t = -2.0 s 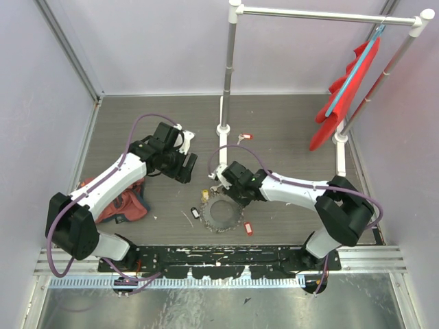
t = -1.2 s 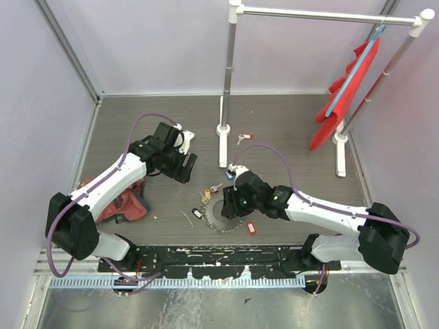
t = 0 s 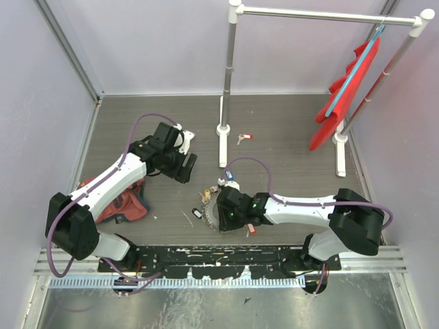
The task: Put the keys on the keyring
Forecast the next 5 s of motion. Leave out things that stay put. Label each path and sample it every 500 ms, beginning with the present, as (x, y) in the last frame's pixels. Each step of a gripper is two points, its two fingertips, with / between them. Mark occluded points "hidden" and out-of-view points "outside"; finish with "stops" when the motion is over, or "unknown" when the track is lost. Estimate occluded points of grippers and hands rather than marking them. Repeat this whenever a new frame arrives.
large metal keyring disc with tagged keys: (224, 212) (224, 212) (224, 210) (228, 207) (232, 208) stops
robot's left gripper: (172, 171)/(188, 179) (172, 171)/(188, 179) (172, 171)/(188, 179) (172, 170)/(188, 179) (172, 170)/(188, 179) (172, 170)/(188, 179) (200, 189)/(213, 201) (229, 212)/(235, 221) (232, 220)/(239, 228) (231, 222)/(236, 229) (230, 224)/(233, 229)
robot's right gripper: (221, 228)/(226, 227) (221, 229)/(224, 228) (225, 225)/(226, 225) (237, 221)/(237, 221) (245, 220)/(248, 217) (237, 214)/(241, 212) (247, 211)/(251, 212) (254, 210)/(257, 212) stops

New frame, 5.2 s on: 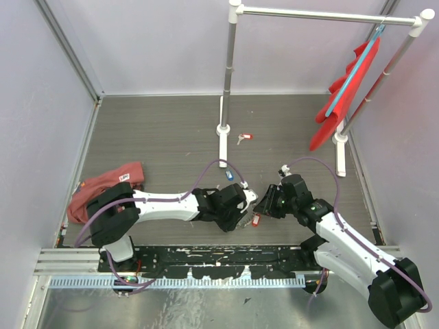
robot's left gripper: (231, 224)/(234, 228) (232, 226)/(232, 226) (235, 223)/(235, 223) (234, 224)/(234, 224) (232, 221)/(236, 225) (239, 221)/(244, 227) (237, 225)/(242, 231) (236, 226)/(239, 231) (235, 227)/(238, 231) (237, 229)/(237, 229) (236, 223)/(236, 223)
robot's right gripper: (255, 210)/(259, 211) (255, 210)/(259, 212) (255, 209)/(259, 210) (256, 207)/(260, 208) (261, 207)/(266, 209) (274, 197)/(279, 199) (276, 200)/(281, 202) stops

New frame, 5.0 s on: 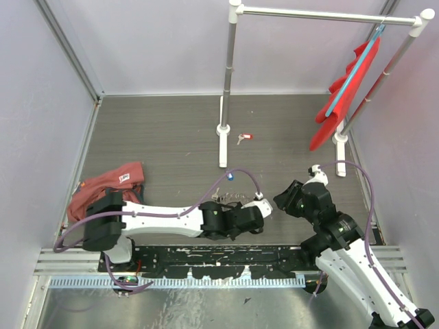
large metal keyring disc with tagged keys: (233, 211) (230, 217) (219, 225) (219, 227) (219, 229) (219, 230) (219, 231) (219, 228) (216, 228) (218, 225) (219, 226)
robot's left gripper: (236, 223)/(236, 223) (225, 212)/(225, 212) (217, 214)/(217, 214) (216, 212)/(216, 212) (217, 217)/(217, 217) (217, 218)/(217, 218) (217, 219)/(217, 219) (217, 218)/(217, 218) (216, 201)/(218, 210) (213, 202)/(214, 209) (214, 202)/(215, 208)
robot's right gripper: (275, 199)/(282, 202) (265, 186)/(273, 185) (248, 196)/(252, 188) (229, 214)/(230, 207) (222, 217)/(222, 211) (220, 221)/(219, 214) (218, 222)/(217, 215) (217, 219)/(217, 219) (217, 214)/(217, 214) (221, 214)/(221, 214) (223, 214)/(223, 214)

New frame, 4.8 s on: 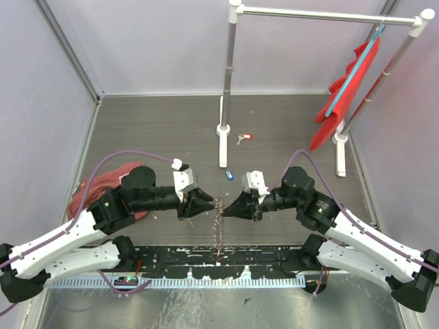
large metal keyring disc with tagged keys: (219, 225) (220, 227) (221, 228) (221, 230) (220, 231) (223, 232) (218, 221) (215, 217) (211, 218) (208, 217) (211, 205)
robot's left gripper: (214, 200)/(215, 206) (215, 206)/(216, 213) (218, 207)/(218, 213) (221, 208)/(221, 213) (224, 212)/(223, 216) (223, 215)/(223, 215) (220, 208)/(220, 208) (213, 202)/(213, 202) (205, 202)/(205, 202) (208, 200)/(208, 200) (212, 187)/(212, 187)
robot's right gripper: (222, 213)/(222, 213) (224, 216)/(224, 216) (225, 217)/(225, 217) (225, 217)/(225, 217) (225, 218)/(225, 218) (226, 218)/(226, 217) (232, 211)/(232, 205) (242, 178)/(253, 173) (235, 182)/(247, 178) (236, 179)/(241, 172) (229, 178)/(233, 168)

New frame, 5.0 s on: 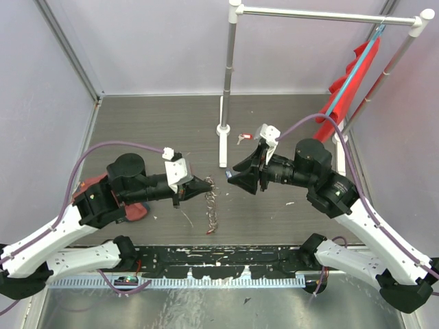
large metal keyring disc with tagged keys: (211, 204) (217, 202) (215, 201) (213, 200) (214, 200) (219, 200) (221, 201) (219, 200) (219, 200) (228, 198) (241, 202)
robot's left gripper: (212, 187)/(212, 187) (213, 183)/(213, 183) (215, 182)/(215, 182) (217, 183)/(217, 183) (217, 182)/(217, 182) (218, 182)/(218, 182) (219, 182)/(219, 182) (219, 182)/(219, 182) (219, 183)/(219, 183) (215, 182)/(215, 186) (212, 178)/(213, 186)
robot's right gripper: (228, 179)/(233, 169) (224, 186)/(228, 174) (224, 188)/(227, 177) (224, 191)/(226, 179) (230, 186)/(231, 179) (225, 178)/(227, 170) (224, 181)/(225, 175) (221, 186)/(221, 181) (220, 184)/(220, 184) (231, 175)/(231, 175) (240, 182)/(240, 182)

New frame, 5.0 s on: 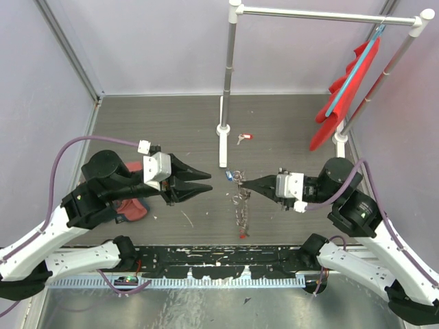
large metal keyring disc with tagged keys: (241, 202) (224, 191) (230, 196) (234, 195) (236, 194) (237, 194) (238, 193) (236, 195) (234, 198) stops
robot's left gripper: (212, 177)/(213, 186) (213, 177)/(214, 189) (220, 165)/(222, 177) (227, 166)/(229, 178) (237, 173)/(239, 184) (240, 173)/(241, 179) (242, 177)/(242, 177) (242, 178)/(242, 178) (233, 183)/(233, 183) (234, 186)/(234, 186) (235, 187)/(235, 187)
robot's right gripper: (240, 182)/(240, 182) (232, 183)/(232, 183) (237, 177)/(237, 177) (242, 175)/(242, 175) (242, 177)/(242, 177) (242, 178)/(242, 178) (242, 177)/(242, 177) (245, 180)/(245, 173) (245, 185)/(245, 178) (241, 182)/(240, 175) (238, 186)/(237, 179)

